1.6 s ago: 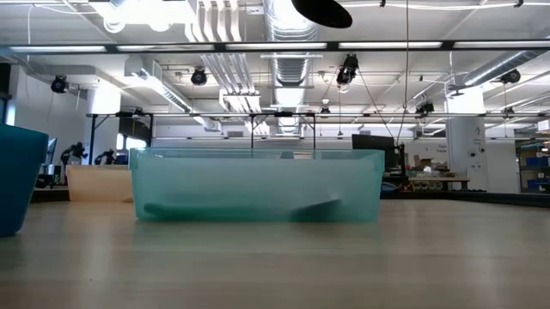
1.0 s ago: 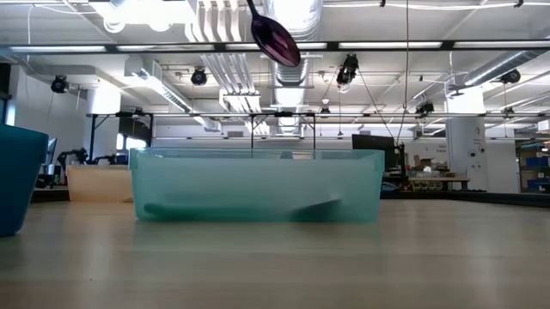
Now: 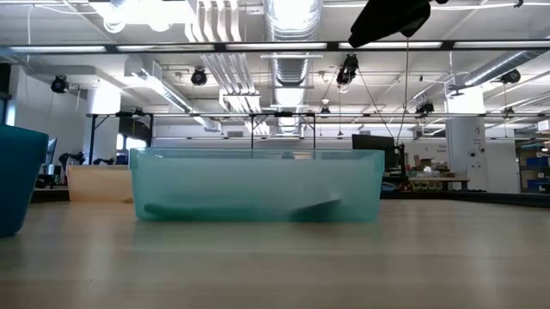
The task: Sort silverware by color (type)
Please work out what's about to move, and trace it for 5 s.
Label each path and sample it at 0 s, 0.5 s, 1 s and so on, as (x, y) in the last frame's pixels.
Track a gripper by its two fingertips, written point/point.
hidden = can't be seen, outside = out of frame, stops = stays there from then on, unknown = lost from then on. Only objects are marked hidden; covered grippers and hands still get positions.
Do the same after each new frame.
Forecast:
robot's right gripper: (356, 37)/(354, 45) (361, 48)/(358, 56) (370, 70)/(366, 75) (370, 70)/(366, 75) (371, 70)/(367, 74) outside (419, 29)/(415, 38) (435, 88)/(432, 94) (446, 138)/(444, 143) (446, 155)/(445, 157) (450, 160)/(449, 162)

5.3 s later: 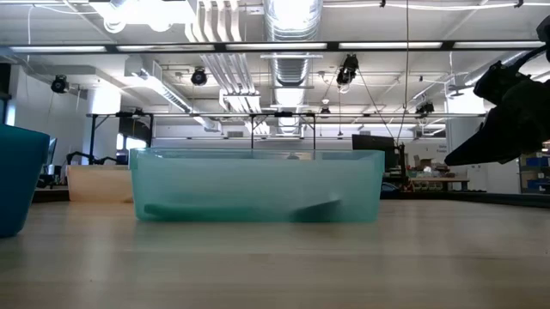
robot's left gripper: outside outside outside outside outside (173, 6)/outside (132, 61)/(124, 54) (120, 86)/(112, 79) (131, 63)/(126, 57) (145, 101)/(147, 97) (141, 91)/(143, 86)
robot's right gripper: (450, 161)/(449, 162) (432, 138)/(433, 142) (422, 138)/(425, 141) (431, 143)/(438, 145) stops

